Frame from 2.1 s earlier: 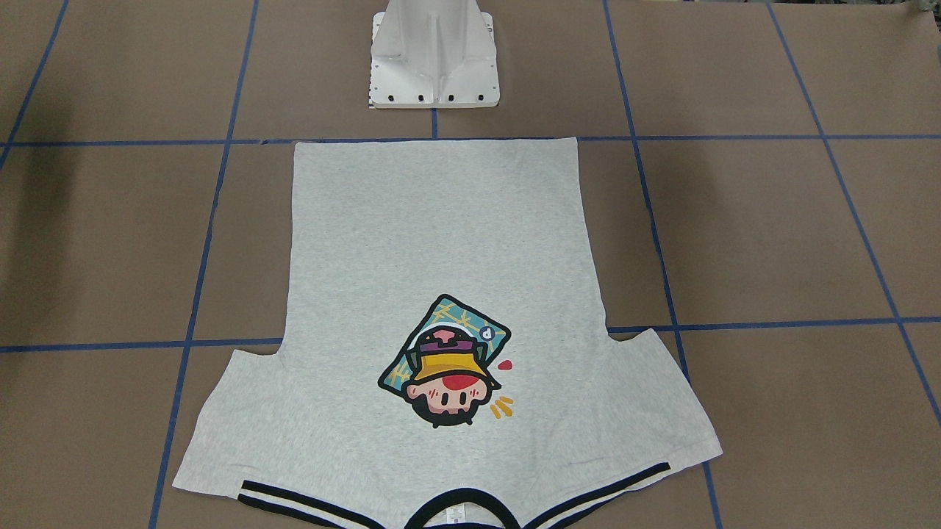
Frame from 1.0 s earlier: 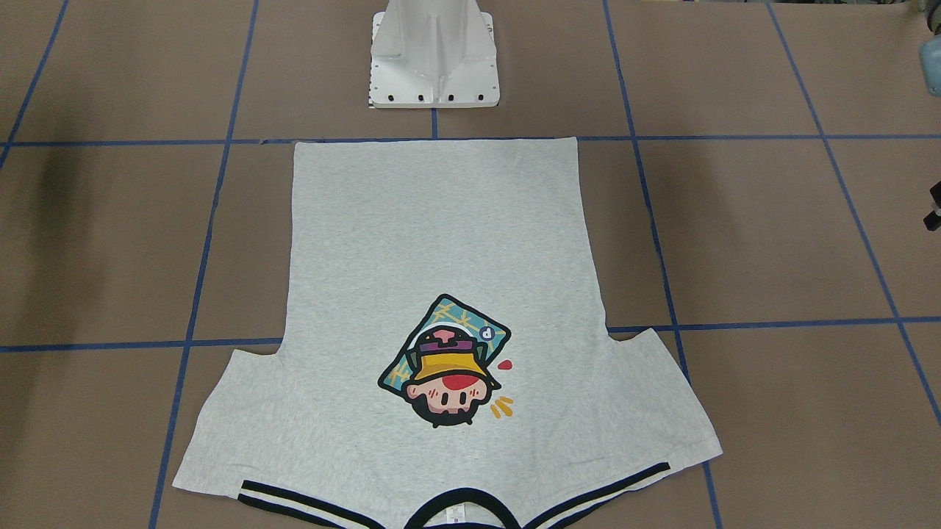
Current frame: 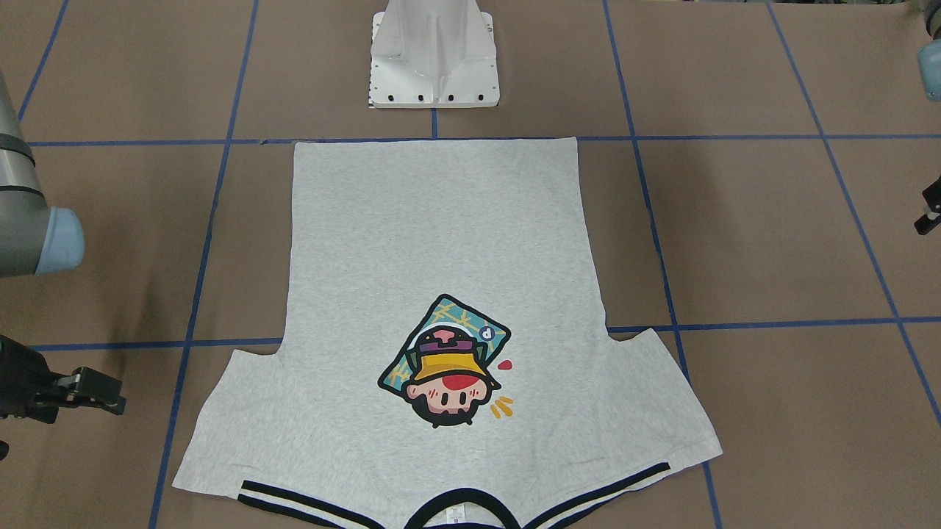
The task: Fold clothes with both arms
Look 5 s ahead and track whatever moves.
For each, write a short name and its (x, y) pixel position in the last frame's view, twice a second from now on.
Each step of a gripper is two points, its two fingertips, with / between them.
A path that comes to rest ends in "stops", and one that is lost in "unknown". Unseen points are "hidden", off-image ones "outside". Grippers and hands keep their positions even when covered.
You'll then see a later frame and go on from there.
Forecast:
robot's right gripper: (123, 408)/(60, 416) (192, 453)/(138, 449) (206, 472)/(160, 467) (198, 485)/(156, 479) (194, 491)/(157, 485) (194, 495)/(162, 490) (181, 494)/(181, 494) (190, 492)/(190, 492) (275, 450)/(275, 450) (338, 469)/(338, 469) (350, 480)/(349, 480)

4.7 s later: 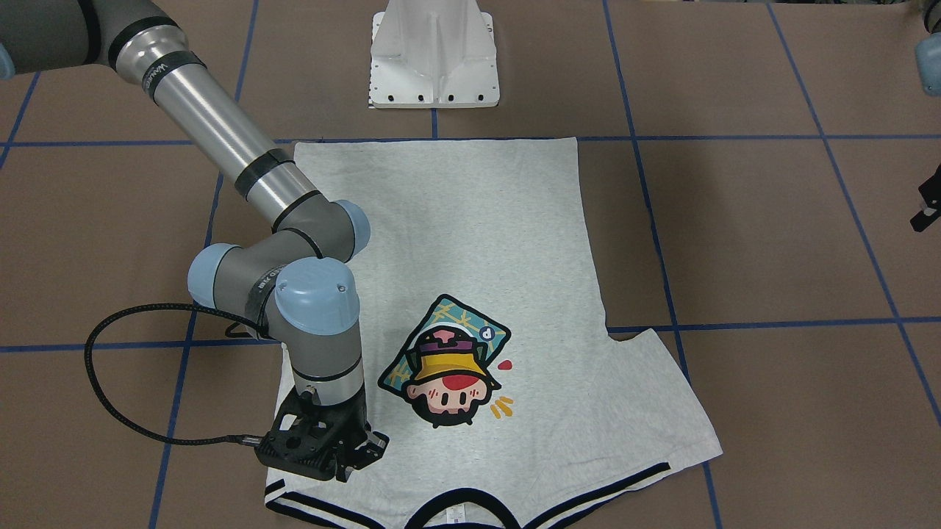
robot's left gripper: outside/(916, 229) outside/(916, 228) (917, 269)/(862, 263) (803, 322)/(756, 326) (759, 399)/(719, 411) (739, 438)/(706, 450) (725, 443)/(696, 453) (718, 446)/(700, 452) (722, 450)/(707, 455) (711, 454)/(711, 454) (637, 452)/(637, 452)
robot's right gripper: (345, 476)/(345, 476) (368, 481)/(348, 475) (394, 438)/(339, 427) (329, 363)/(275, 359) (278, 315)/(228, 314) (266, 314)/(217, 313) stops

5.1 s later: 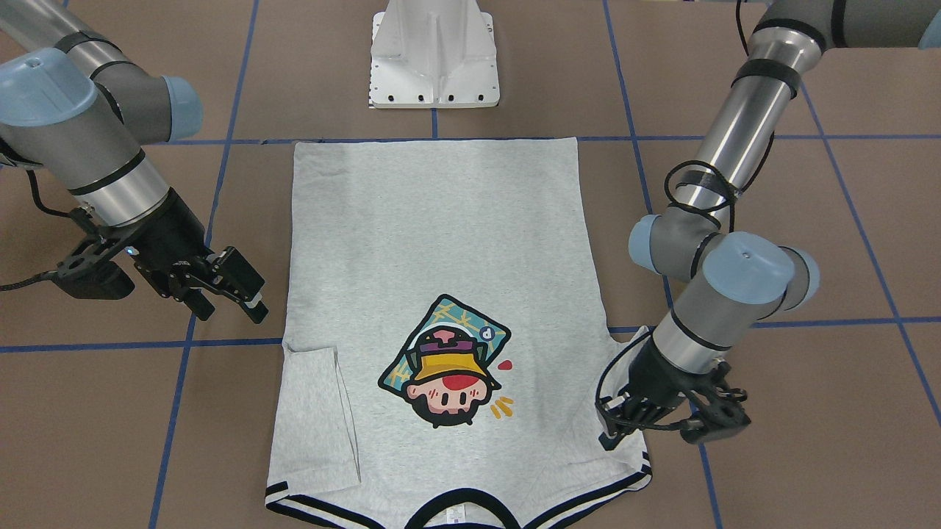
robot's left gripper: (605, 448)/(605, 448) (570, 456)/(570, 456) (559, 453)/(540, 456) (533, 393)/(502, 393) (544, 285)/(511, 281) (564, 228)/(526, 221) (572, 226)/(535, 220) (570, 224)/(534, 218) stops
robot's right gripper: (262, 319)/(212, 317) (257, 320)/(208, 317) (253, 314)/(204, 311) (248, 263)/(203, 257) (262, 186)/(219, 175) (297, 154)/(262, 139) (304, 144)/(275, 128) (315, 148)/(288, 132) (315, 149)/(292, 137) (313, 151)/(293, 139) (304, 148)/(299, 145)

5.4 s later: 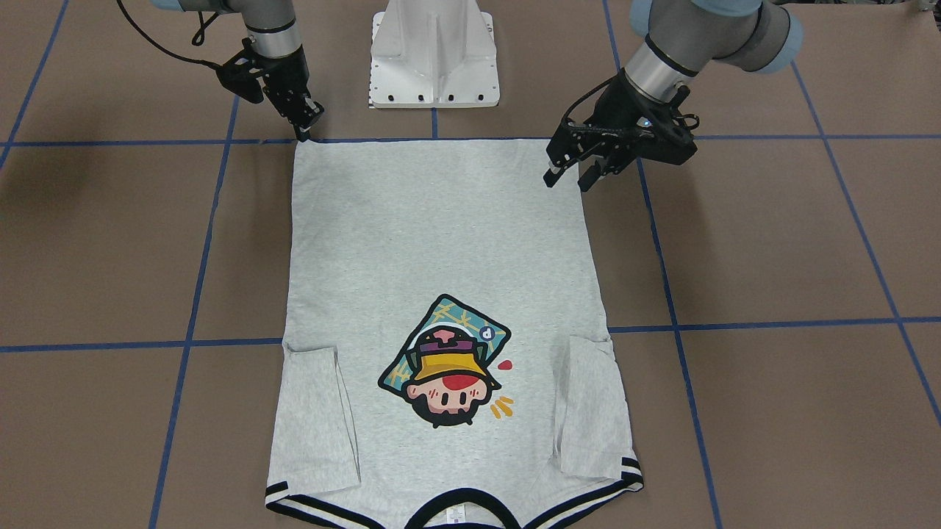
grey printed T-shirt: (447, 345) (447, 345) (447, 345) (447, 345) (447, 345) (447, 345) (447, 345) (447, 345) (444, 332) (441, 315) (438, 297)
robot's left gripper: (579, 188)/(546, 183) (576, 141)/(550, 143) (579, 132)/(556, 138) (583, 136)/(561, 143) (583, 142)/(562, 149) (580, 140)/(560, 146) (578, 139)/(560, 145) (569, 142)/(566, 143) (560, 130)/(559, 130) (543, 92)/(542, 93) (539, 71)/(539, 72)
robot's right gripper: (305, 140)/(305, 140) (307, 134)/(307, 134) (308, 130)/(308, 130) (308, 130)/(308, 130) (308, 131)/(308, 131) (308, 131)/(308, 131) (309, 130)/(309, 130) (309, 130)/(309, 130) (307, 129)/(307, 129) (304, 98)/(304, 98) (294, 97)/(294, 97)

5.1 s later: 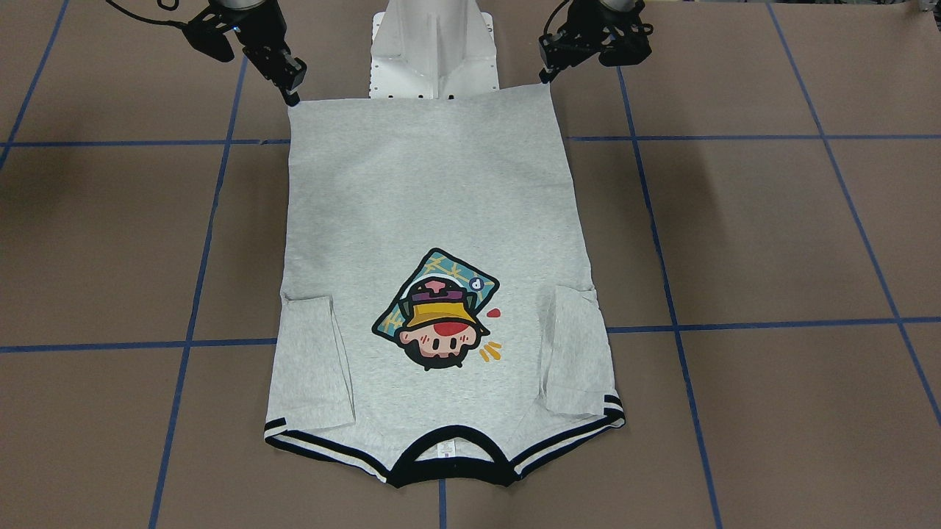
grey printed T-shirt: (437, 292) (438, 317) (439, 341) (442, 356) (445, 362) stops
robot's left gripper: (542, 87)/(541, 87) (561, 193)/(560, 193) (597, 281)/(596, 281) (624, 339)/(624, 339) (633, 381)/(632, 381) (637, 400)/(636, 400) (660, 413)/(646, 416) (669, 414)/(649, 417) stops
robot's right gripper: (295, 108)/(295, 108) (296, 180)/(296, 180) (253, 283)/(253, 283) (244, 361)/(244, 361) (256, 398)/(256, 398) (252, 413)/(252, 413) (260, 415)/(260, 415) (283, 378)/(264, 367) (300, 286)/(280, 274) (312, 268)/(290, 254) (309, 269)/(293, 258)

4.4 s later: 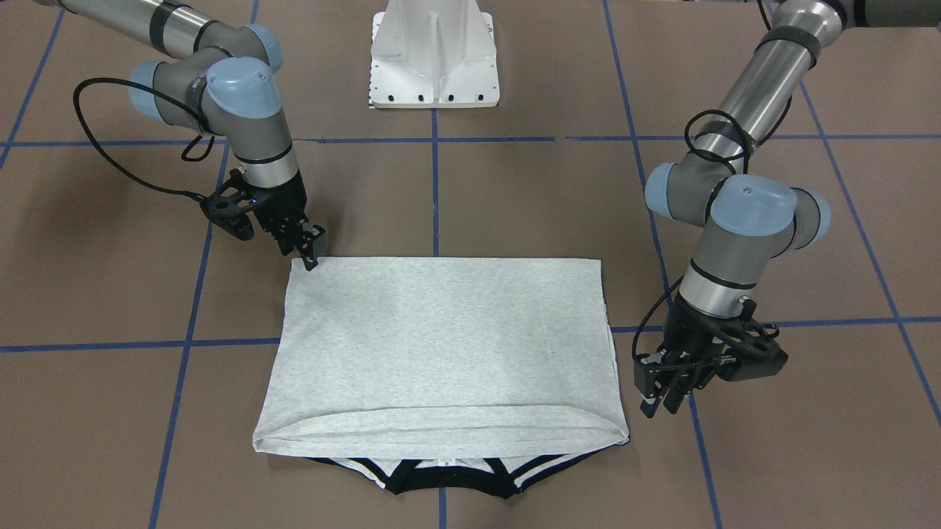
grey printed T-shirt: (445, 369) (445, 369) (437, 357) (407, 308) (369, 224) (365, 212) (362, 200) (362, 198) (363, 197) (391, 235) (420, 275)
robot's left gripper: (668, 412)/(646, 416) (668, 412)/(646, 416) (668, 411)/(647, 414) (649, 379)/(625, 381) (594, 273)/(563, 268) (539, 186)/(498, 184) (523, 171)/(489, 177) (524, 182)/(499, 189) (523, 200)/(522, 200) (553, 249)/(552, 249) (568, 360)/(567, 360)
robot's right gripper: (312, 268)/(290, 254) (311, 269)/(291, 257) (302, 257)/(301, 256) (288, 169)/(287, 168) (301, 64)/(300, 63) (307, 46)/(294, 38) (314, 84)/(279, 60) (314, 97)/(280, 72) (313, 102)/(279, 77) (312, 105)/(279, 80) (315, 110)/(282, 86)

